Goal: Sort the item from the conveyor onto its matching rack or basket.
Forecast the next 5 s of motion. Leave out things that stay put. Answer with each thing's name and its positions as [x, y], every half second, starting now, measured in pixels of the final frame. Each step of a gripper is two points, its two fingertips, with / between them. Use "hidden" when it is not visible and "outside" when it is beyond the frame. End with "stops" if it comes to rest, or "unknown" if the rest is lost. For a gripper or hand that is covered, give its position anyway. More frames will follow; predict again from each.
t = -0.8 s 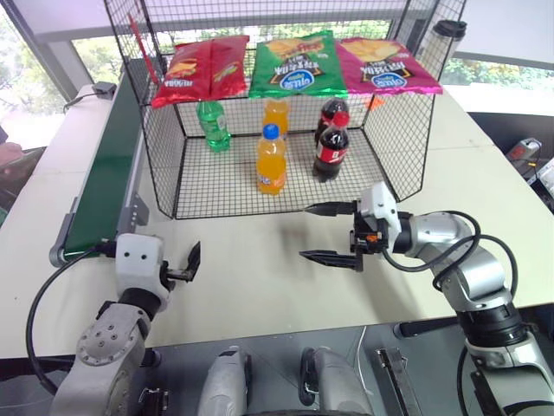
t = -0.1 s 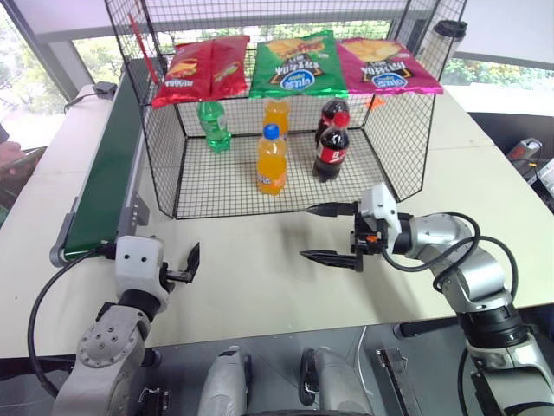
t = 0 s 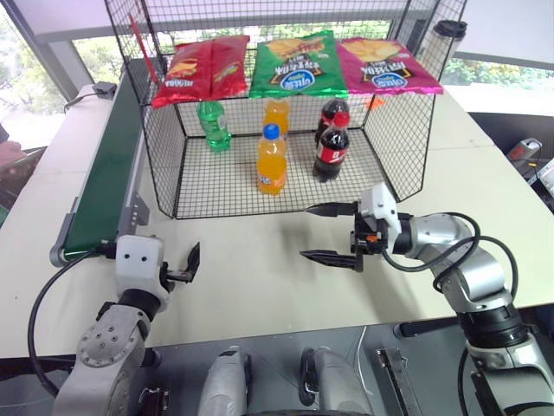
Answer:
green soda bottle with yellow cap: hidden hidden hidden hidden [112, 94] [101, 128] [90, 162] [80, 190] [75, 207] [83, 210] [144, 175]
left gripper: [149, 237]/[199, 242] [154, 238]/[203, 244] [153, 238]/[202, 245] [152, 238]/[201, 245] [151, 239]/[200, 247] [113, 242]/[166, 244] [74, 244]/[131, 242] [60, 239]/[118, 234] [59, 232]/[116, 225] [72, 218]/[127, 210] [134, 185]/[186, 181]

